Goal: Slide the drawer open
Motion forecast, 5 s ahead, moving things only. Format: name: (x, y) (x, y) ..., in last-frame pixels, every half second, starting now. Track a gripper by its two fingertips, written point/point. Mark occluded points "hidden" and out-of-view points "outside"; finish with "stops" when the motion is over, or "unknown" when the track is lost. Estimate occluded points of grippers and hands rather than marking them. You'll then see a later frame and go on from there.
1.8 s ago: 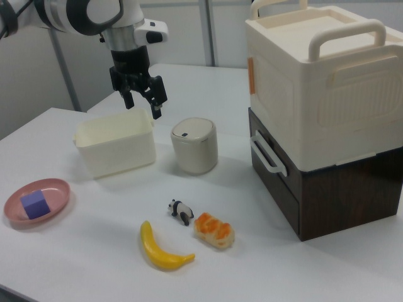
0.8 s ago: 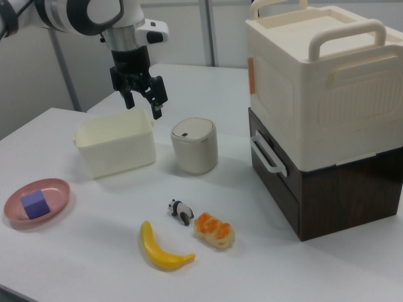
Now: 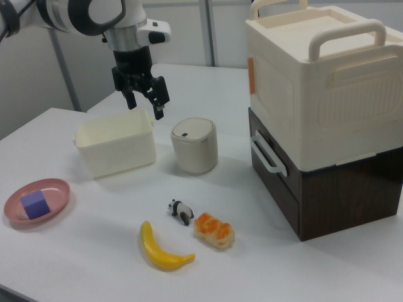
dark wooden drawer with white handle: (306, 151) (306, 151) (306, 151) (306, 151) (306, 151) (306, 151) (306, 151) (306, 151) (305, 151) (300, 153) (296, 154)
gripper: (160, 118)/(135, 109) (161, 118)/(135, 109) (174, 119)/(141, 116) (215, 134)/(178, 139) (251, 147)/(218, 159) (261, 159)/(230, 172) (272, 160)/(241, 174) (274, 167)/(244, 181) (271, 168)/(241, 181) (258, 158)/(230, 170) (256, 159)/(228, 171)

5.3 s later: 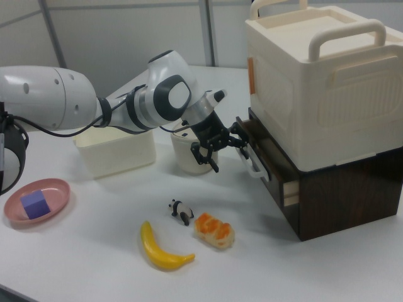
dark wooden drawer with white handle: (293, 155) (283, 157) (274, 160) (270, 160) stops
gripper: (248, 159)/(221, 171) (238, 160)/(210, 172) (225, 162)/(197, 174) (219, 154)/(190, 164) (213, 140)/(183, 147) (178, 126)/(148, 122) (163, 118)/(138, 109) (161, 116)/(137, 108) (165, 114)/(138, 107) (160, 109)/(132, 99) (153, 114)/(128, 103)

